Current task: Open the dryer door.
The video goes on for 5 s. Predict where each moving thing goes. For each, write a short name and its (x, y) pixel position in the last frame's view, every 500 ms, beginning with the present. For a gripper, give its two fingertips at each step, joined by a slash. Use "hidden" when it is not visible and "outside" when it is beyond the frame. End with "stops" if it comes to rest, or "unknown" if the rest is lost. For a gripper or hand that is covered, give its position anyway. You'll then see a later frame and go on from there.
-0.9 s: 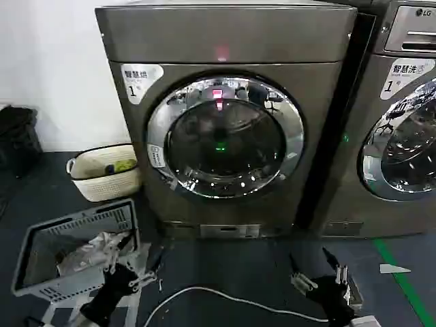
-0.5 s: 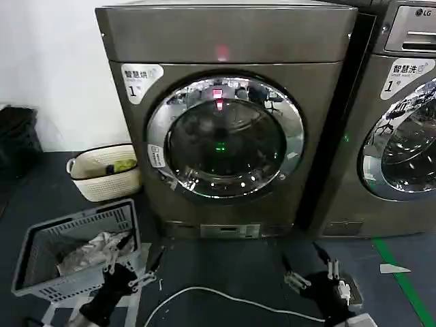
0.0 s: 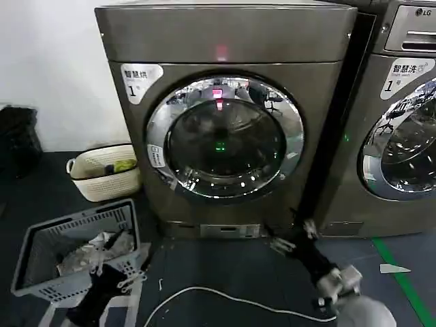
round chrome-rimmed dryer door: (225, 138) (225, 138) (225, 138) (225, 138) (225, 138) (225, 138) (225, 138) (224, 139) (221, 142) (216, 151) (225, 165)
left gripper: (123, 229)/(154, 249) (120, 231)/(151, 251) (117, 233)/(149, 252) (115, 235)/(148, 253) (114, 236)/(147, 253) (112, 238)/(146, 254) (110, 239)/(145, 255) (109, 239)/(144, 255) (102, 240)/(138, 256) (77, 240)/(117, 254) (82, 215)/(117, 230)
right gripper: (264, 224)/(292, 208) (234, 209)/(262, 191) (205, 194)/(233, 174) (186, 185)/(213, 165) (169, 177)/(194, 158) (159, 172)/(181, 153) (154, 170)/(173, 151) (147, 173)/(167, 153) (145, 188)/(162, 162) (151, 215)/(160, 179) (170, 241)/(174, 201)

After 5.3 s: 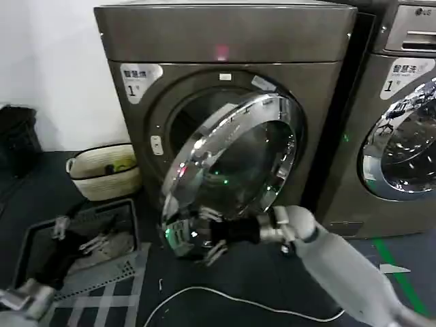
round chrome-rimmed dryer door: (230, 173) (234, 177) (241, 185) (270, 199) (330, 206) (372, 189) (378, 175) (378, 170) stops
left gripper: (85, 200)/(117, 215) (136, 184)/(162, 203) (188, 178)/(208, 207) (241, 177)/(256, 207) (292, 181)/(305, 214) (332, 181)/(346, 217) (325, 177)/(340, 213) (273, 184)/(281, 223) (192, 203)/(177, 233) (110, 221)/(74, 243) (102, 221)/(70, 241)
right gripper: (181, 258)/(183, 214) (245, 249)/(251, 211) (293, 249)/(311, 215) outside outside outside outside outside outside outside outside

